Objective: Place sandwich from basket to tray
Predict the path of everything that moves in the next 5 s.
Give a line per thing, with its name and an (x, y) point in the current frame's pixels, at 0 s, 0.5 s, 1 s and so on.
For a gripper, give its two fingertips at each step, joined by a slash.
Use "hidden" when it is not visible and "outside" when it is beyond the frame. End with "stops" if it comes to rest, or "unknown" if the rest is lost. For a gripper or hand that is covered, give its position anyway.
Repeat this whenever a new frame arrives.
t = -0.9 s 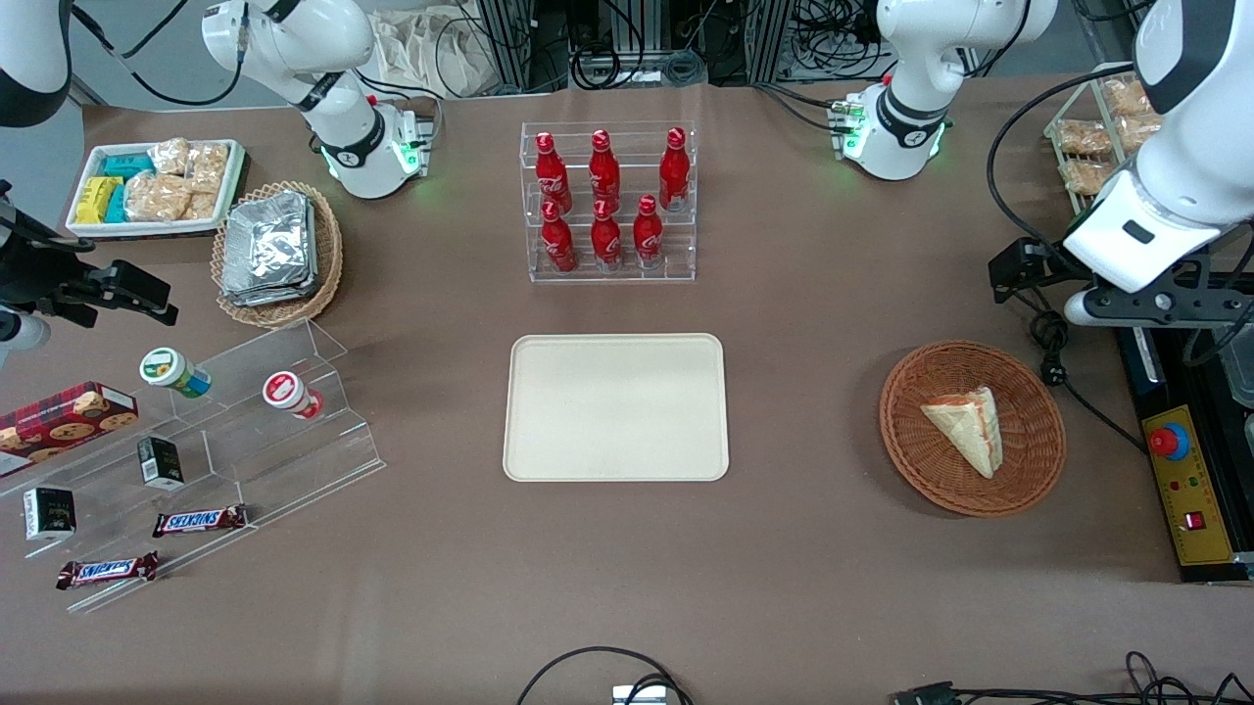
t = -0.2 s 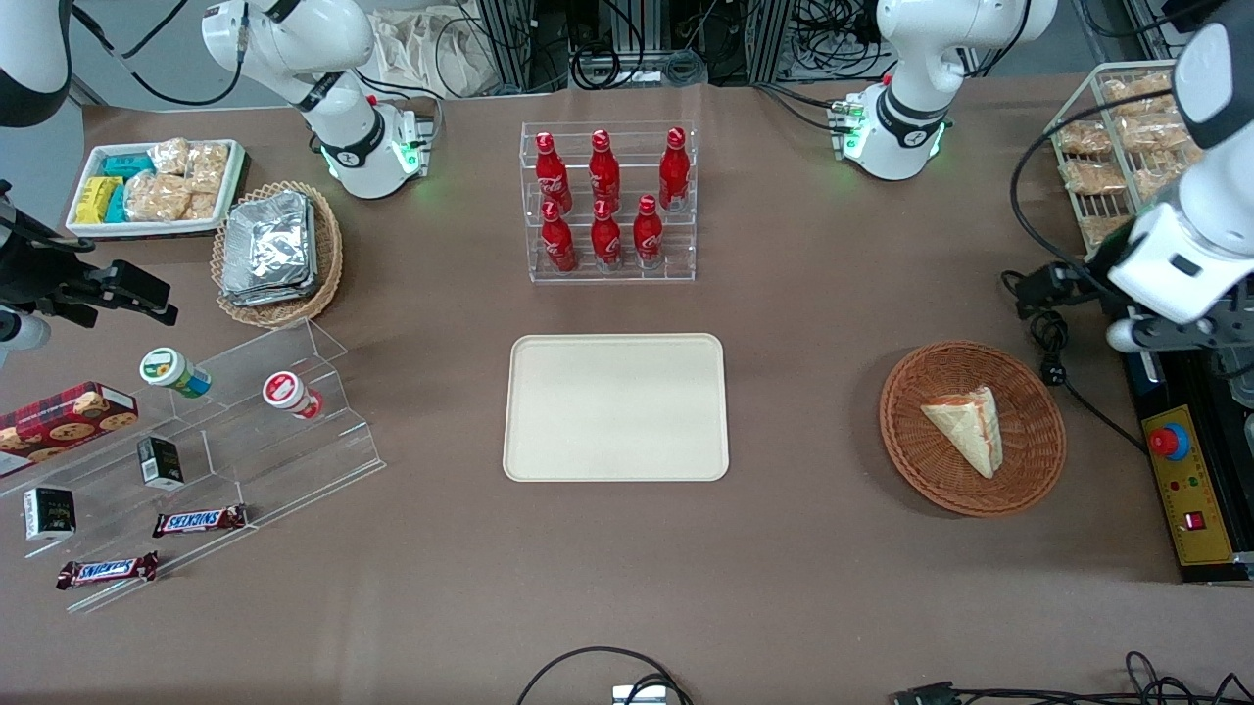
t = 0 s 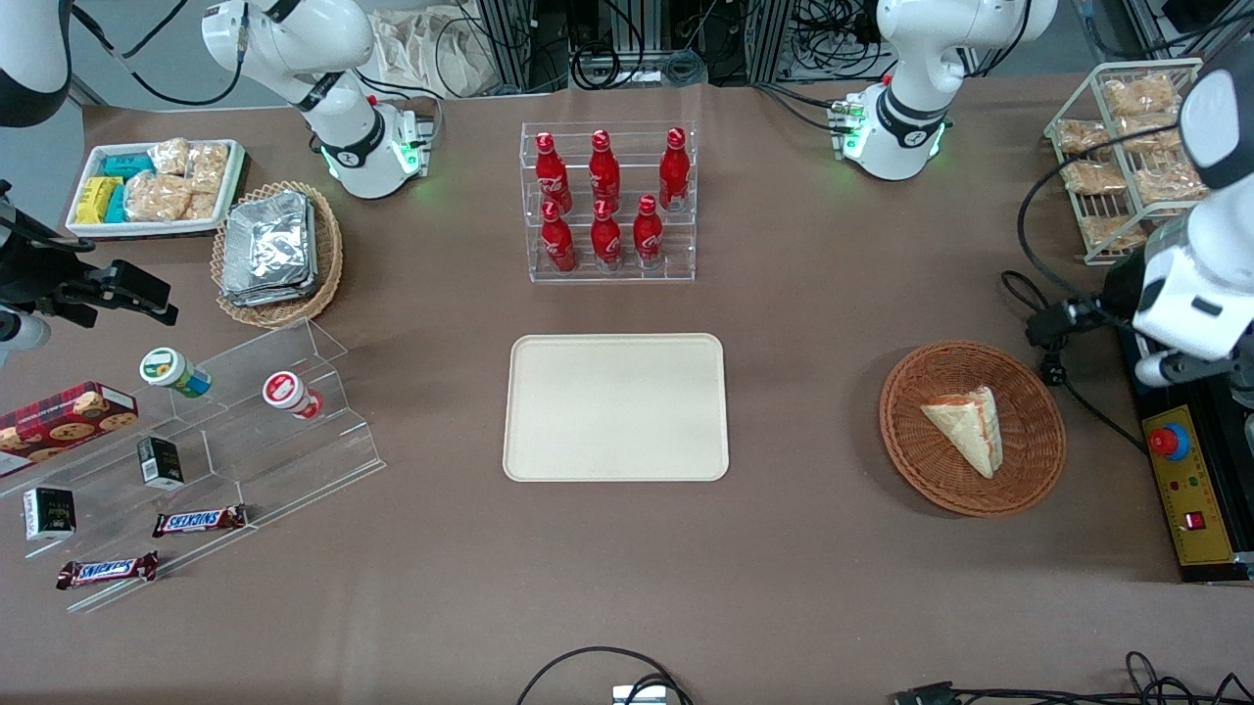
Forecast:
triangular sandwich: (970, 425) (970, 425) (970, 425) (971, 425) (963, 410) (870, 382) (748, 361) (707, 381) (705, 392) stops
gripper: (1033, 340)/(1103, 320) (994, 415)/(1042, 379) (967, 432)/(1004, 398) (965, 429)/(992, 402) (972, 416)/(986, 404) (864, 363)/(877, 359) (744, 340)/(756, 339) (709, 369)/(719, 369) (702, 380)/(719, 379) (681, 381)/(733, 379) (701, 384)/(759, 377)

